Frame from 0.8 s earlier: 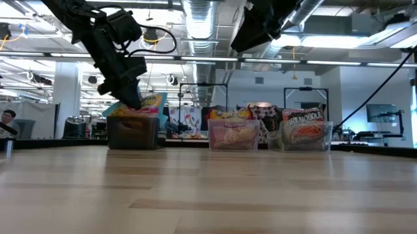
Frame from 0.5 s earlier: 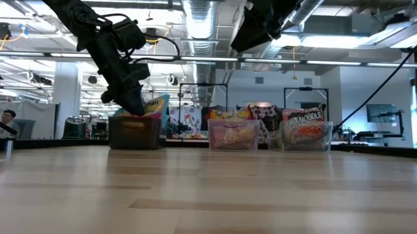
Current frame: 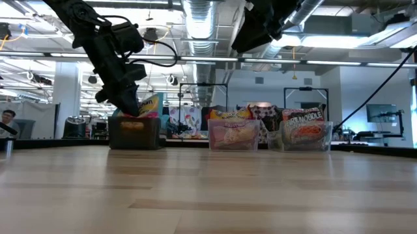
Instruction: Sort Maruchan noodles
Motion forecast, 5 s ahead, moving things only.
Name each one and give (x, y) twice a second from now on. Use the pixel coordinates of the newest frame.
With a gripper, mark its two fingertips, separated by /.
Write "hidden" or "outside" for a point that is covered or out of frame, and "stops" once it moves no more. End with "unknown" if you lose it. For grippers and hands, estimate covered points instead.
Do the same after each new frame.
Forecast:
robot's left gripper: (130, 120)/(131, 119) (132, 114)/(134, 113) (139, 93)/(141, 92) (135, 45)/(136, 42) (122, 36)/(121, 33) (110, 48)/(109, 45) (108, 58)/(105, 55) (111, 65)/(109, 63) (112, 66)/(110, 64) (113, 70)/(112, 68) (113, 70)/(112, 68)
robot's right gripper: (232, 48)/(238, 52) (232, 47)/(238, 52) (232, 48)/(238, 52) (231, 46)/(236, 50) (227, 44)/(233, 48) (225, 40)/(231, 45) (226, 36)/(232, 41) outside/(266, 3) (311, 3)/(310, 15) (323, 30)/(320, 42) (326, 58)/(322, 67)

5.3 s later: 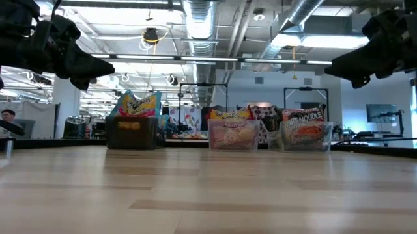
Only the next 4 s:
robot's right gripper: (331, 62)/(324, 70) (342, 54)/(330, 62) stops

